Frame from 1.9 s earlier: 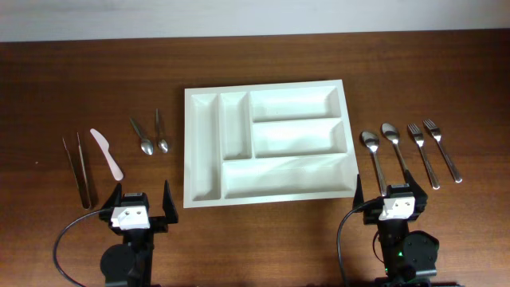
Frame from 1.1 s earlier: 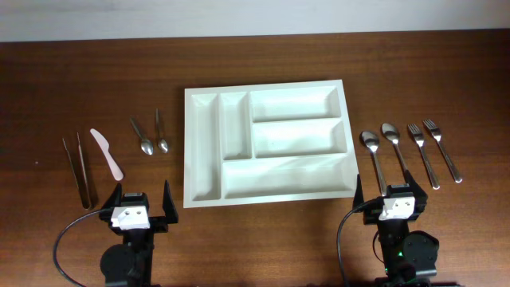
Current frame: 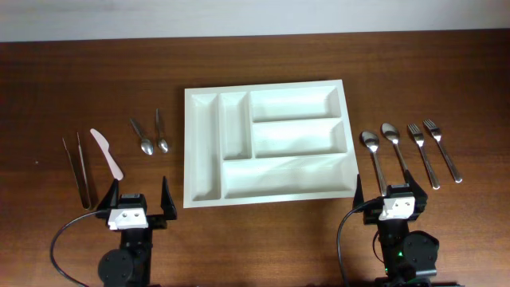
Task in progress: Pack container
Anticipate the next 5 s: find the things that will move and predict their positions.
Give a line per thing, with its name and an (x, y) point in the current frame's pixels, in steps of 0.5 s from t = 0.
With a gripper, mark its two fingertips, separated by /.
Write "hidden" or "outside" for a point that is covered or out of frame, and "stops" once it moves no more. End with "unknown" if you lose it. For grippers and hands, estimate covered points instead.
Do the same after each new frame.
small metal teaspoon: (161, 132) (161, 132) (161, 132) (161, 132) (161, 132) (161, 132) (161, 132) (161, 132) (165, 130) (191, 121) (216, 111)
left gripper: (116, 179)/(164, 177) (100, 166)/(150, 161) (124, 124)/(154, 122) (138, 113)/(157, 112) (149, 123)/(164, 122) (153, 124)/(168, 122) (154, 126)/(167, 125) (156, 127)/(165, 126) (163, 125)/(168, 124) (188, 115)/(193, 115) (214, 106)/(219, 106)

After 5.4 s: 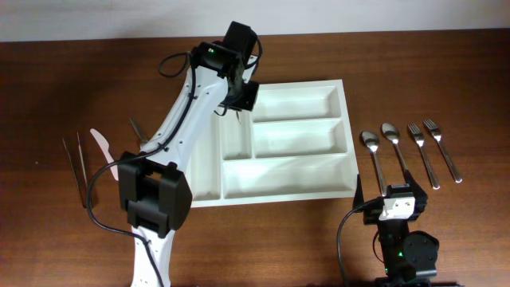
small metal teaspoon: (237, 103) (239, 117) (241, 126) stops
small metal teaspoon: (141, 138) (141, 138) (141, 138) (141, 138) (141, 138) (151, 132) (174, 118) (198, 104) (230, 117) (236, 127) (234, 128)
left gripper: (234, 98)/(240, 99) (235, 110)/(243, 110) (222, 118)/(231, 118) (188, 122)/(196, 121) (154, 125)/(161, 124) (144, 123)/(150, 121) (169, 111)/(175, 110) (194, 99)/(200, 99) (228, 109)/(234, 110) (233, 117)/(245, 117) (190, 112)/(207, 110)

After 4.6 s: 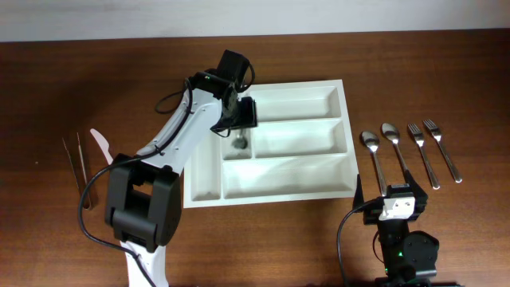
pale pink plastic knife: (107, 154) (107, 154) (107, 154) (107, 154) (107, 154) (107, 154) (112, 149) (116, 152) (152, 121) (193, 119) (208, 131)
left gripper: (232, 118)/(245, 118) (180, 111)/(198, 108) (102, 119)/(120, 112) (99, 143)/(117, 136) (101, 149)/(120, 142) (103, 155)/(120, 148) (110, 151)/(116, 148) (111, 148)/(117, 146) (149, 117)/(155, 115) (190, 115)/(196, 114) (204, 122)/(214, 122)

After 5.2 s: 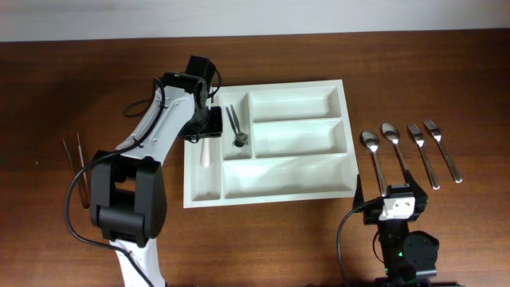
metal tongs: (80, 171) (80, 171) (80, 171) (80, 171) (80, 171) (80, 171) (81, 171) (88, 161) (137, 129) (226, 117) (273, 162)
left gripper: (203, 126)/(214, 126) (139, 115)/(157, 112) (99, 132)/(117, 128) (68, 149)/(86, 144) (73, 162)/(94, 157) (73, 163)/(91, 159) (76, 168)/(90, 165) (83, 161)/(93, 158) (127, 136)/(137, 138) (208, 130)/(215, 138) (253, 163)/(256, 173)

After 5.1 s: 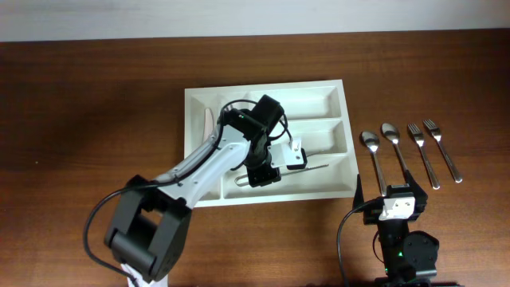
metal tongs: (282, 171) (279, 184) stops
left gripper: (262, 170)/(265, 180) (262, 178)/(265, 191) (239, 90)/(257, 103) (152, 67)/(173, 67) (143, 70)/(164, 70) stops
right gripper: (359, 175)/(406, 171) (359, 175)/(406, 171) (359, 175)/(406, 171) (359, 175)/(406, 171) (361, 172)/(409, 169) (378, 161)/(420, 159) (405, 146)/(434, 146) (385, 132)/(410, 129) (382, 128)/(402, 125) (381, 125)/(400, 122) (377, 131)/(396, 129)

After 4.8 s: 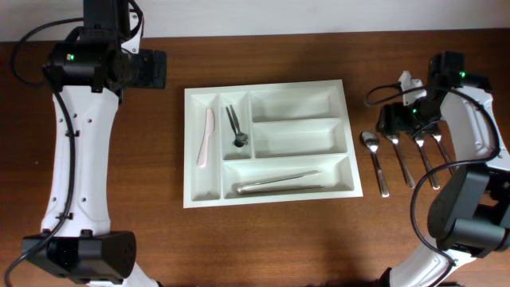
large metal spoon: (375, 162) (375, 162) (375, 162) (375, 162) (380, 149) (383, 105) (333, 110) (311, 132) (295, 141) stops
right gripper: (380, 123)/(399, 120) (373, 143)/(390, 141) (363, 147)/(380, 145) (367, 148)/(379, 146) (374, 137)/(380, 135) (378, 96)/(385, 94) (330, 111)/(334, 106) (309, 133)/(311, 127) (303, 129)/(308, 119) (368, 109)/(382, 102) (398, 119)/(415, 115)

